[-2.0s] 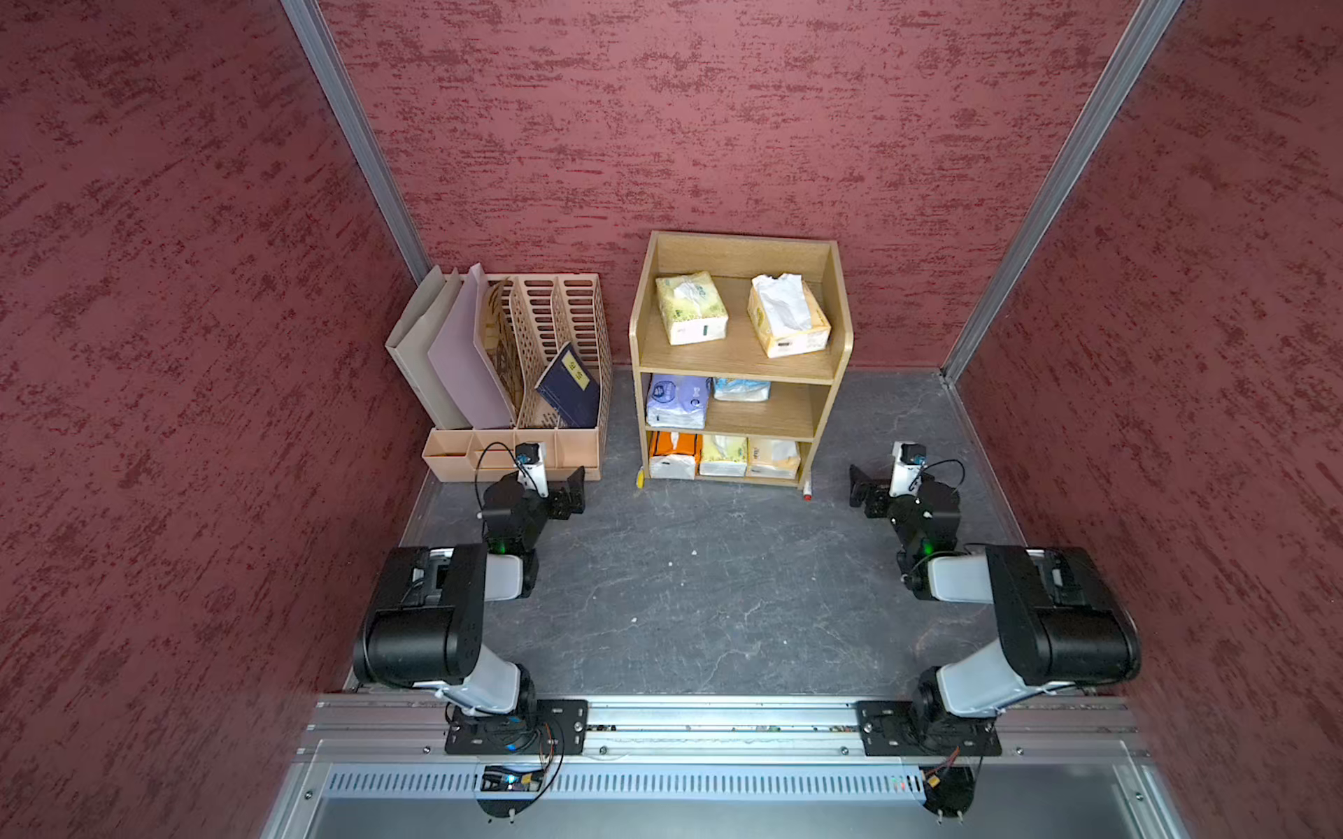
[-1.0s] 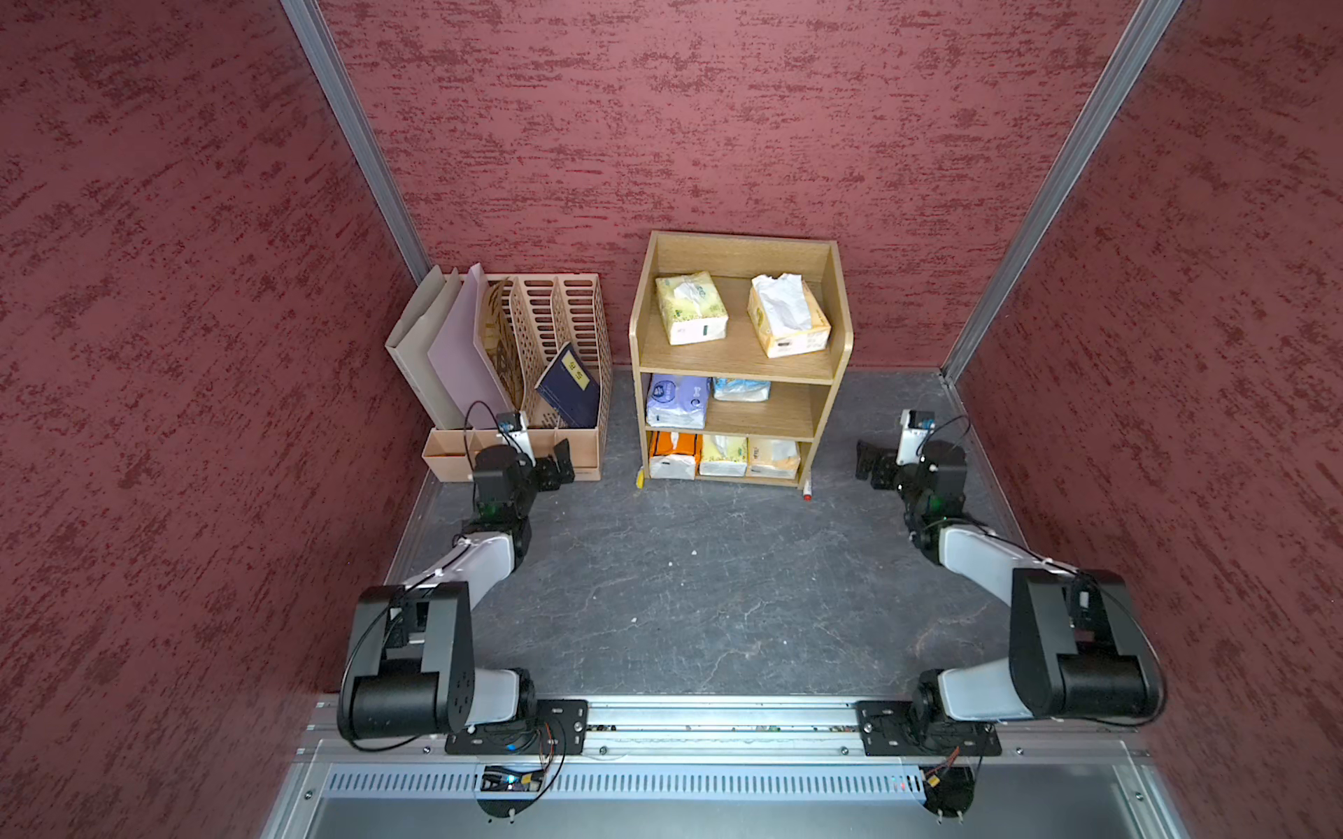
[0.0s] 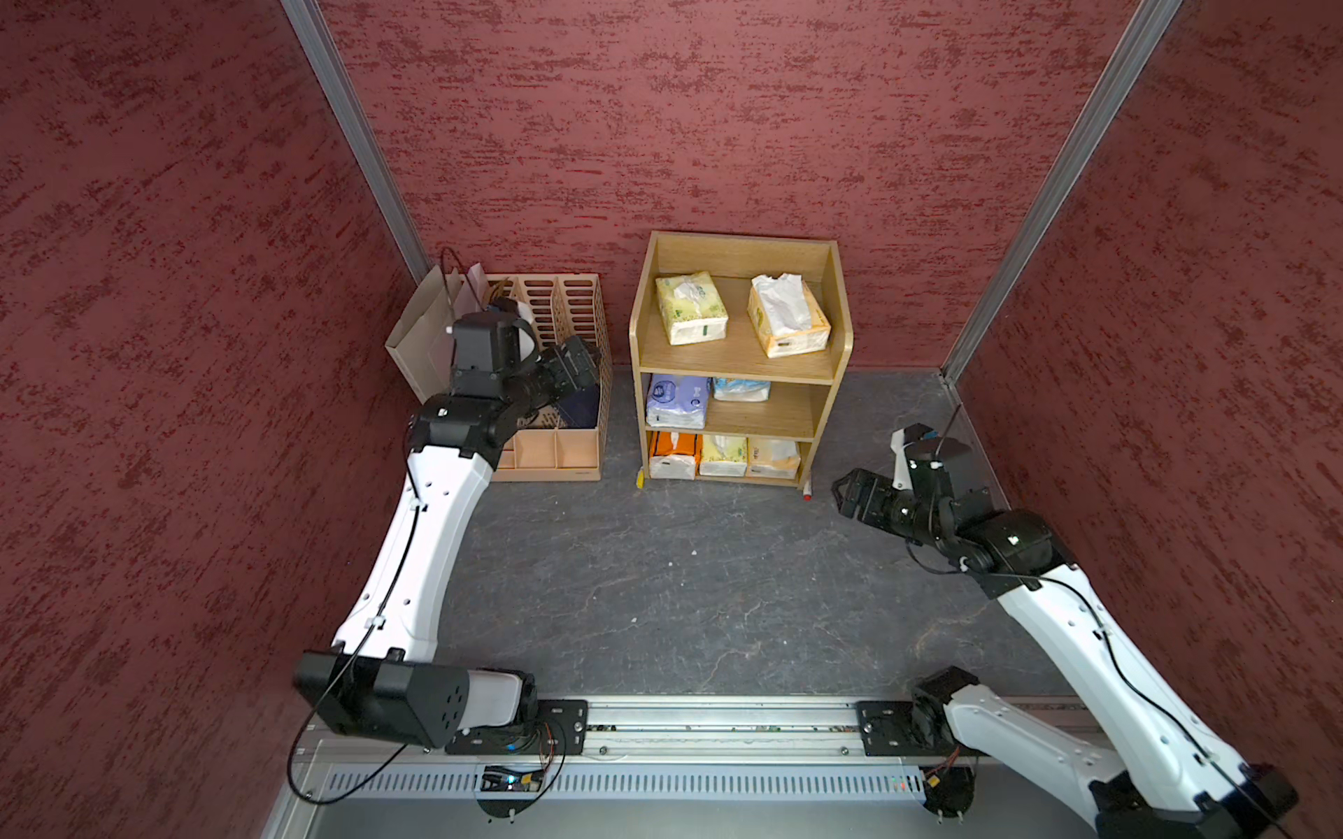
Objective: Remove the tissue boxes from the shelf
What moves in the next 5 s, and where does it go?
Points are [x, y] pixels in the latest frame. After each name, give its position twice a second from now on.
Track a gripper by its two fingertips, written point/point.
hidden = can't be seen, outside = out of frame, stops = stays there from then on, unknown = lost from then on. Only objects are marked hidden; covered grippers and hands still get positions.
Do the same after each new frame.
yellow-green tissue pack: [690, 308] [690, 308] [690, 308] [688, 308] [684, 307] [685, 307] [691, 309] [696, 310] [658, 463] [635, 550] [629, 571]
robot's left gripper: [550, 376]/[598, 352] [599, 325]/[645, 309] [630, 338]/[672, 321] [628, 344]/[671, 329] [608, 338]/[654, 326] [597, 345]/[643, 333] [592, 347]/[639, 336] [580, 349]/[628, 335] [528, 385]/[565, 352] [527, 435]/[565, 399] [535, 475]/[573, 439]
robot's right gripper: [832, 487]/[878, 502] [731, 371]/[771, 380] [698, 303]/[729, 315] [709, 300]/[738, 314] [699, 309]/[723, 320] [695, 310]/[697, 310] [705, 311]/[705, 311] [723, 317]/[723, 317] [683, 464]/[683, 464] [635, 562]/[635, 562] [655, 567]/[668, 562]

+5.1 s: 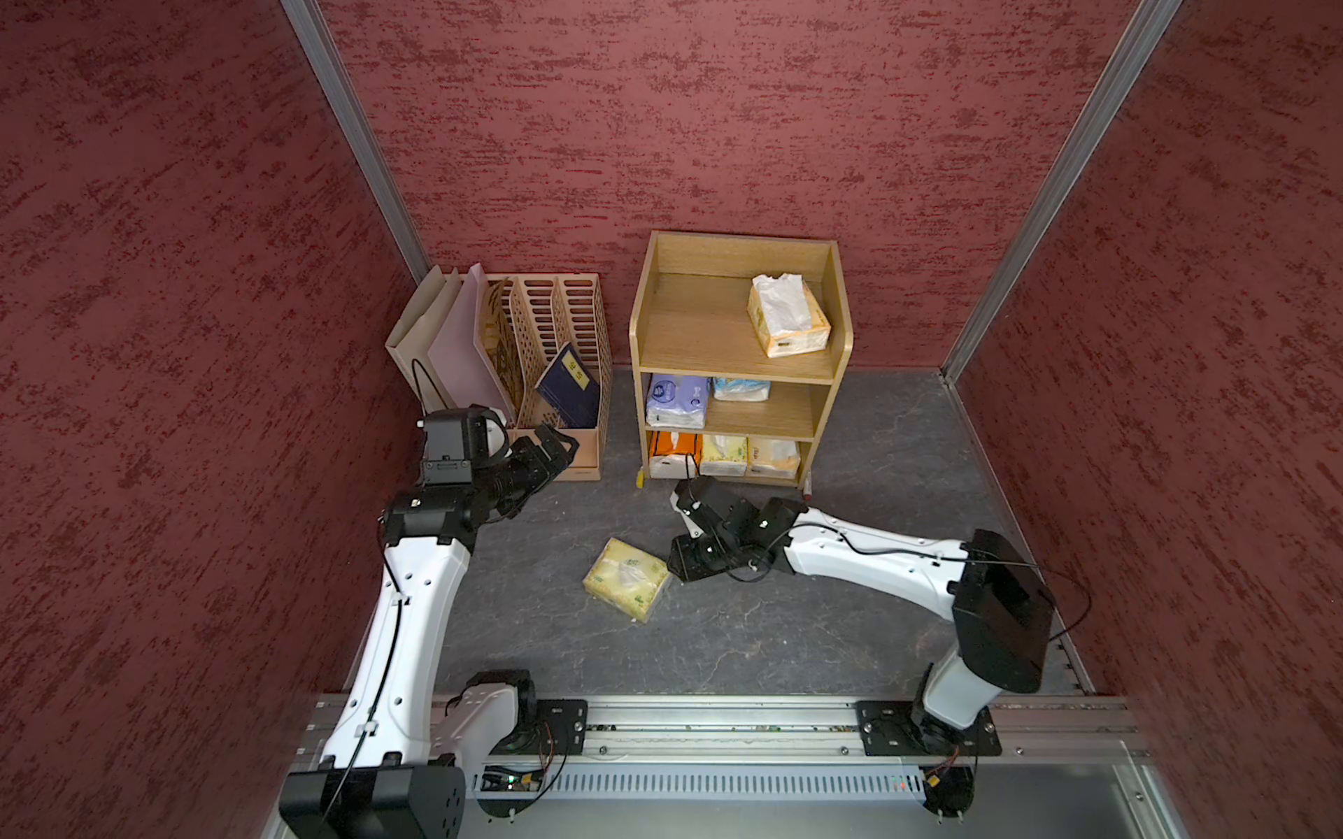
robot's left gripper: [538, 480]/[576, 444] [556, 493]/[595, 459] [557, 491]/[597, 458] [586, 396]/[629, 371] [632, 369]/[674, 351] [632, 369]/[675, 355] [631, 368]/[676, 357] [629, 366]/[675, 357] [621, 364]/[669, 356] stops
robot's right gripper: [668, 567]/[684, 563] [669, 595]/[684, 594] [664, 558]/[679, 558] [706, 442]/[723, 442] [762, 343]/[792, 348] [766, 328]/[800, 336] [761, 328]/[794, 336] [769, 330]/[773, 330] [767, 344]/[767, 344] [752, 359]/[783, 361] [739, 345]/[778, 348]

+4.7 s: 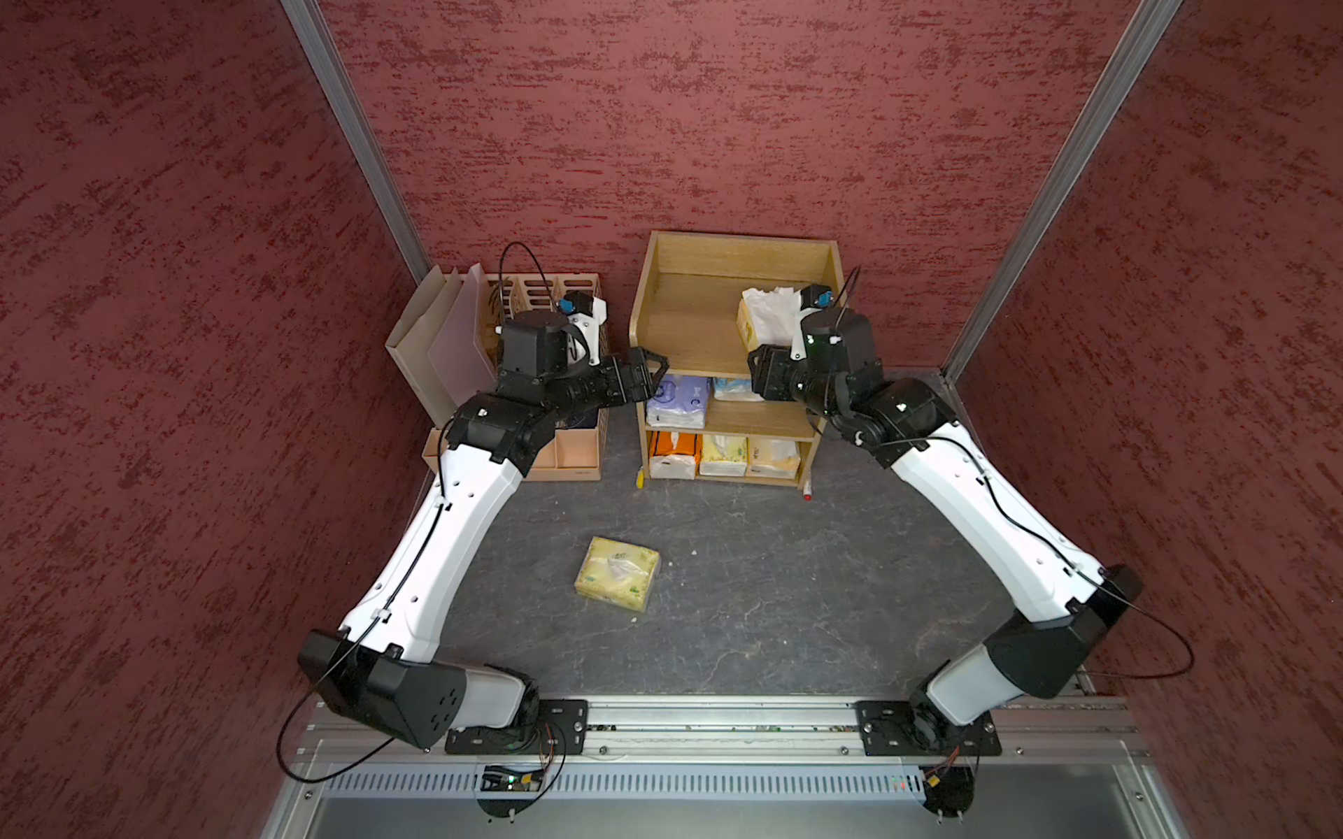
orange tissue box with white tissue: [776, 323] [774, 317] [772, 315] [770, 331] [773, 336] [772, 335] [764, 334] [755, 339] [749, 350] [732, 372] [711, 453]
robot's right gripper: [751, 357]/[785, 359] [742, 341]/[778, 345] [769, 346]/[769, 346] [785, 369]/[785, 369] [779, 352]/[821, 360] [758, 364]/[805, 374] [779, 360]/[792, 361] [788, 367]/[788, 367] [778, 378]/[778, 378] [761, 393]/[761, 393] [737, 455]/[737, 455]

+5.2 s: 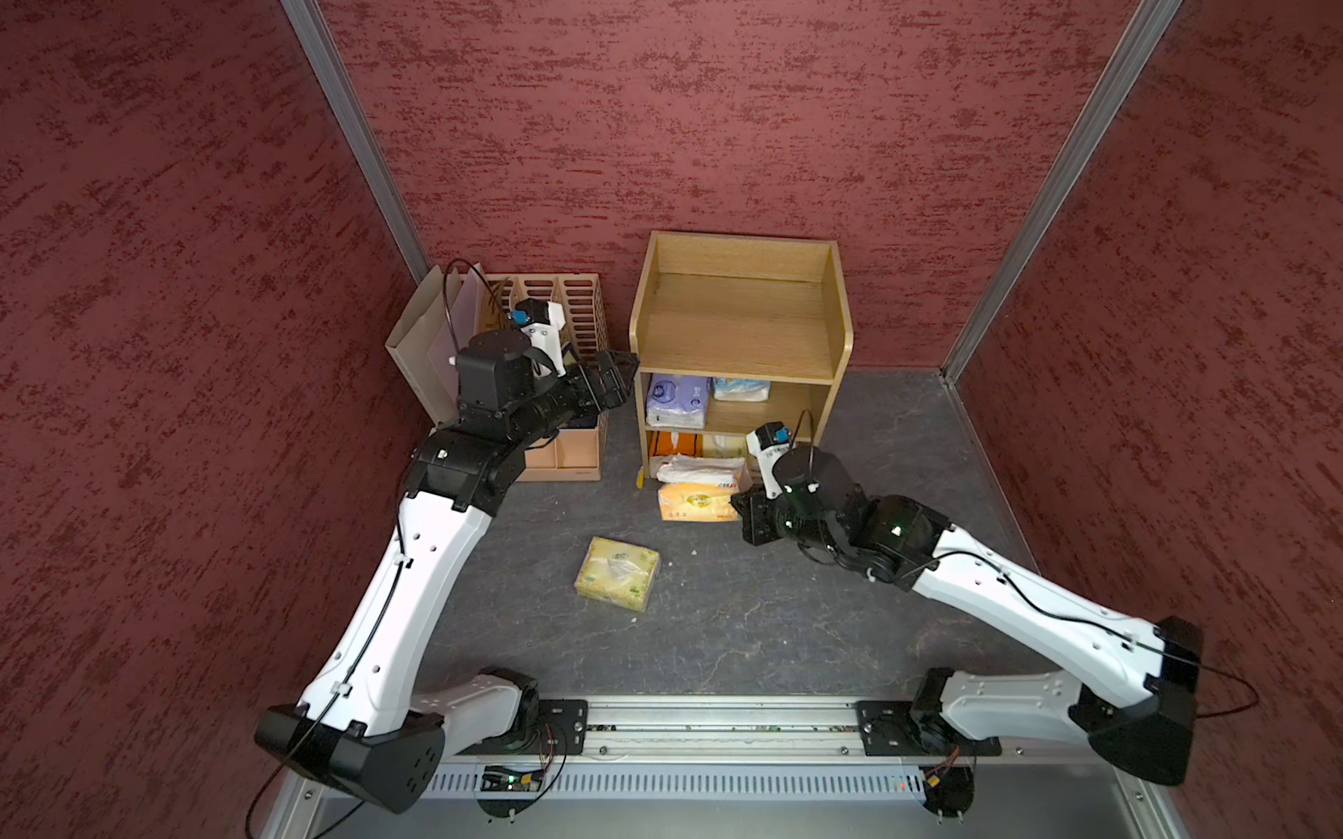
orange tissue box with white tissue: [701, 491] [703, 547] [707, 568] stops
robot's left gripper: [586, 372]/[635, 359] [584, 381]/[634, 368] [587, 384]/[635, 370] [591, 396]/[637, 379] [603, 398]/[646, 380] [604, 382]/[647, 362] [610, 359]/[653, 344] [622, 360]/[664, 349] [648, 361]/[691, 354] [582, 344]/[631, 332] [616, 333]/[658, 321]
robot's right gripper: [733, 501]/[733, 501] [732, 558]/[732, 558] [732, 586]/[763, 580] [761, 564]/[794, 573] [716, 546]/[743, 555] [707, 538]/[732, 548] [725, 460]/[744, 471] [712, 408]/[733, 424] [718, 403]/[742, 422] [709, 405]/[736, 425] [702, 405]/[730, 426]

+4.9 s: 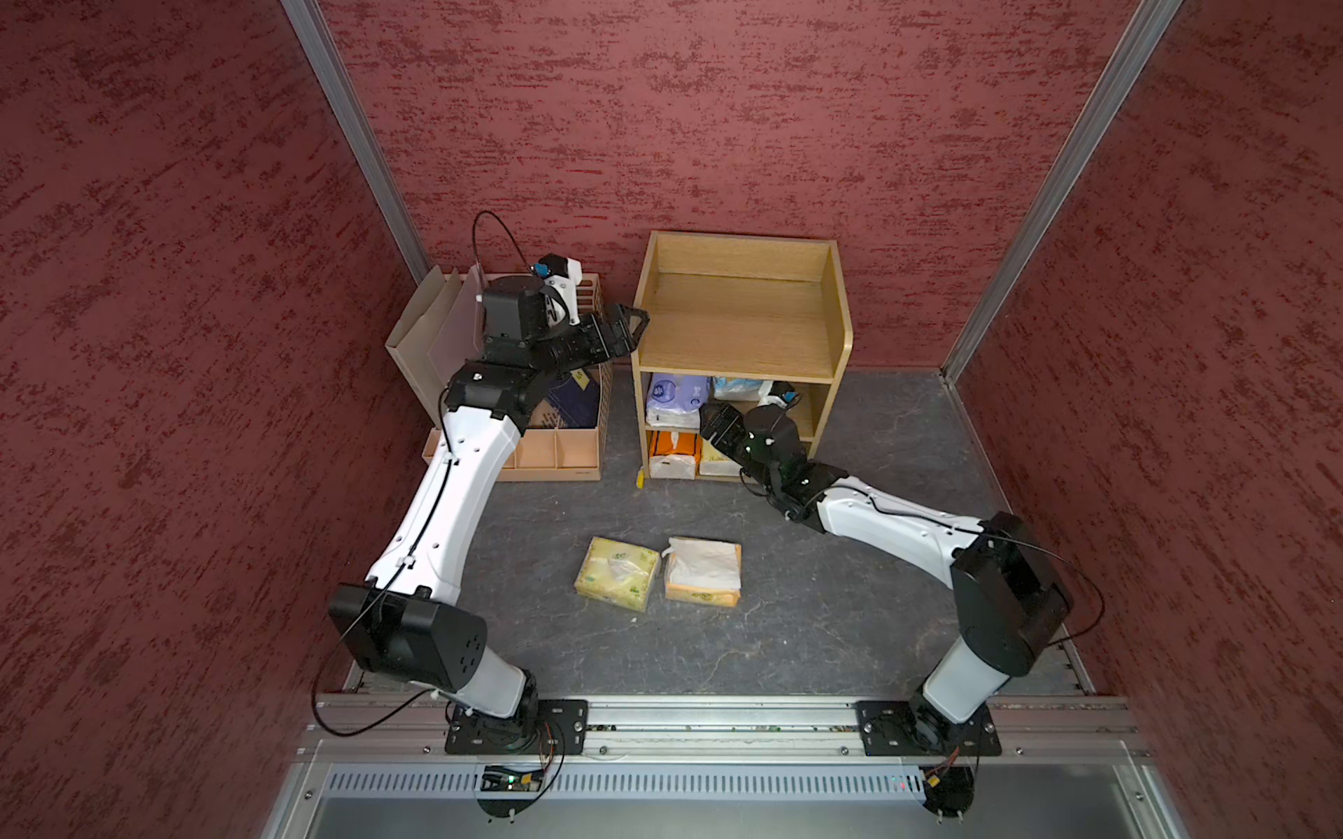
purple tissue pack: [678, 399] [678, 399] [678, 399] [680, 397] [681, 398] [695, 402] [730, 441] [780, 539] [803, 587] stops
robot's left gripper: [603, 330]/[646, 317] [633, 333]/[675, 322] [636, 333]/[680, 322] [637, 334]/[682, 323] [640, 339]/[685, 329] [633, 345]/[679, 336] [596, 351]/[643, 339] [596, 360]/[642, 346] [599, 363]/[645, 349] [632, 345]/[680, 340] [632, 332]/[682, 329]
robot's right gripper: [704, 406]/[732, 427] [702, 404]/[730, 426] [710, 405]/[741, 427] [700, 401]/[731, 424] [693, 402]/[712, 414] [715, 418]/[716, 418] [759, 451]/[759, 451] [822, 558]/[822, 558] [822, 582]/[861, 590] [778, 497]/[801, 511] [742, 404]/[753, 421]

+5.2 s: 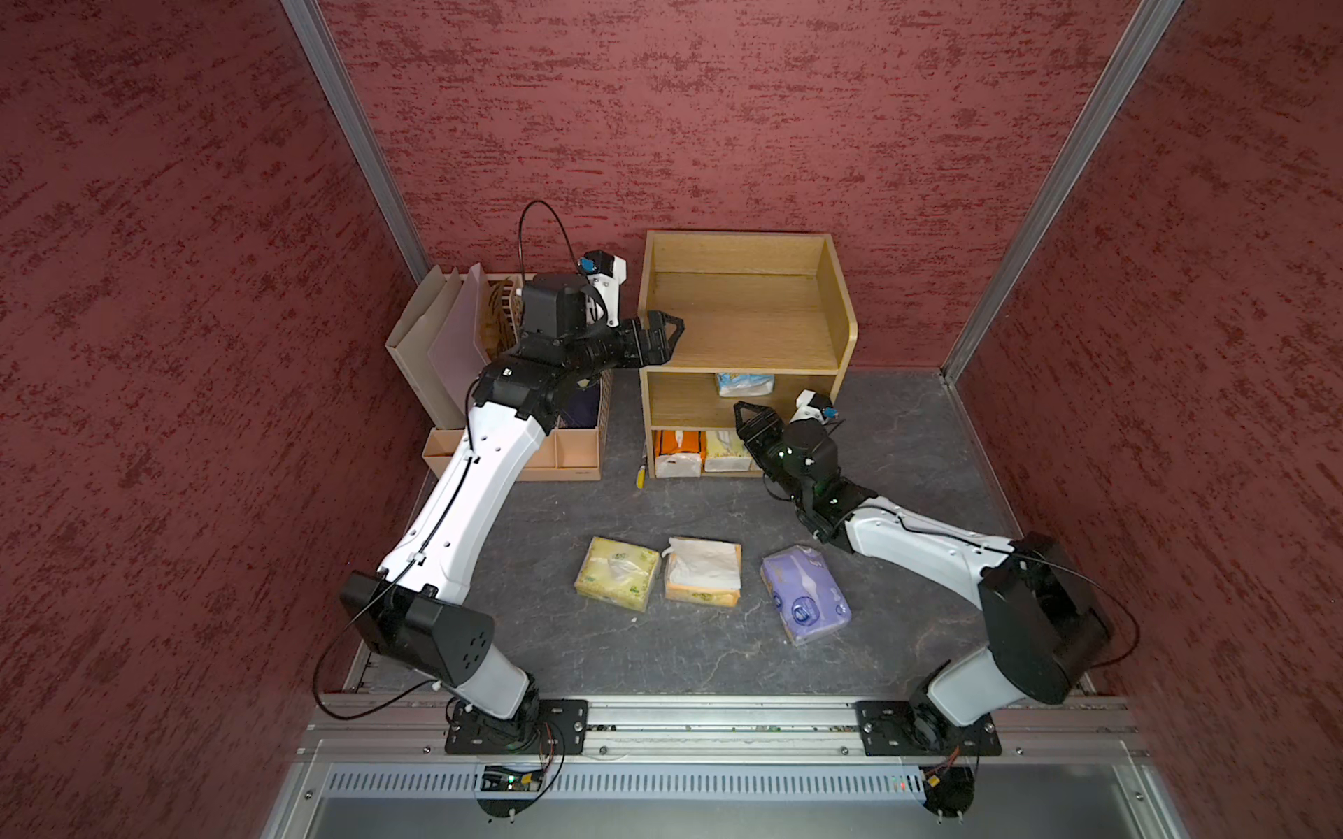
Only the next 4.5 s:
light blue tissue pack: [745, 380] [745, 380] [745, 380] [745, 380] [745, 380] [748, 380] [751, 390] [751, 407] [751, 424] [749, 440]
robot's right gripper: [740, 404]/[750, 420] [744, 387]/[754, 407] [742, 374]/[755, 398] [746, 375]/[762, 402] [744, 365]/[759, 396] [754, 388]/[756, 392] [759, 401]/[759, 401] [775, 433]/[775, 433] [777, 448]/[777, 448] [777, 461]/[777, 461]

